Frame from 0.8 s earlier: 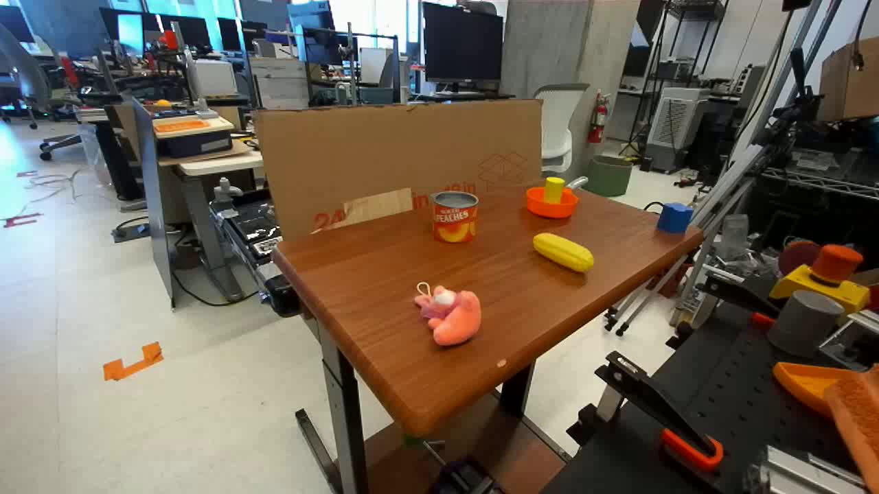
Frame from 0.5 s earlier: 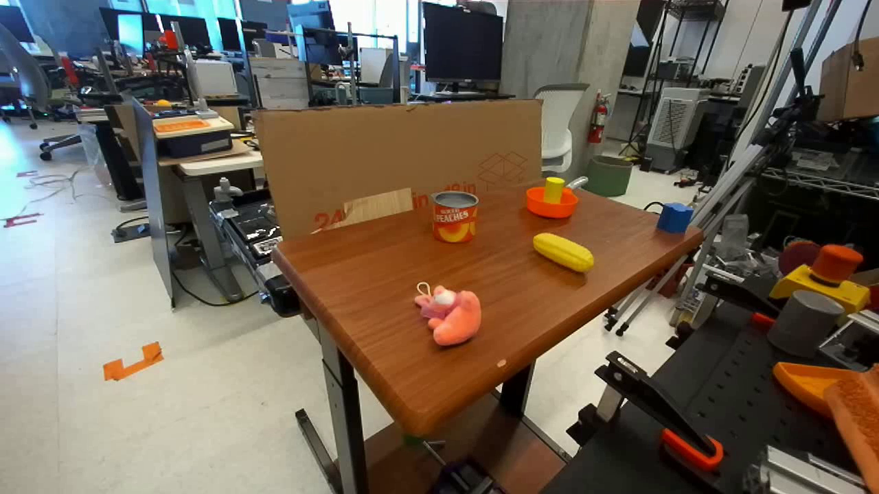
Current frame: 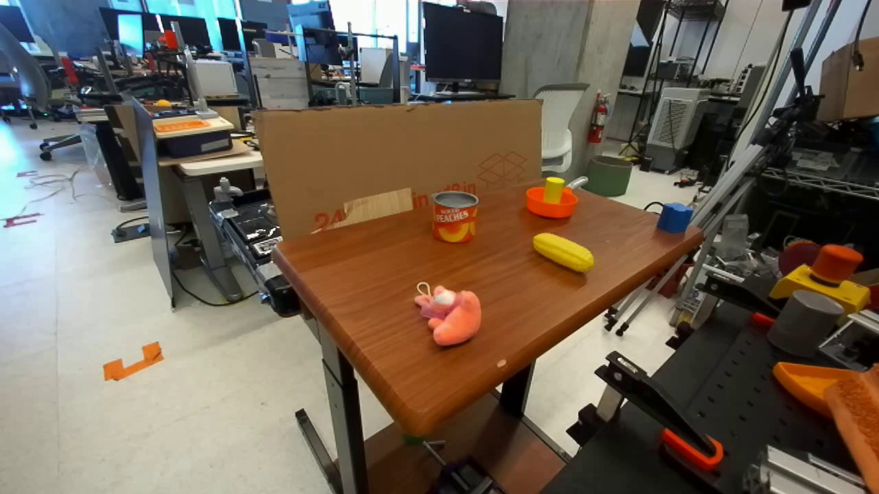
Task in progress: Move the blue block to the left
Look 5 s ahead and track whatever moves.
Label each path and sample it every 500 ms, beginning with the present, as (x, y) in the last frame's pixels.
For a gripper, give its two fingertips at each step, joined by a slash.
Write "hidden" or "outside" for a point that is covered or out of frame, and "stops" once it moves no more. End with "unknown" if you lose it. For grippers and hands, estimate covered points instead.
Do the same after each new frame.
blue block: (674, 217) (674, 217) (674, 217) (674, 217) (674, 217) (674, 217) (670, 217) (653, 217) (637, 218) (619, 224) (619, 233)
gripper: (803, 1)/(798, 9) (765, 32)/(756, 41) (705, 96)/(684, 111) (707, 138)/(675, 158) (710, 159)/(680, 182) (691, 193)/(670, 217) (684, 212)/(669, 233) (680, 219)/(672, 231) (651, 222)/(644, 232) (625, 234)/(618, 243) (625, 236)/(616, 248)

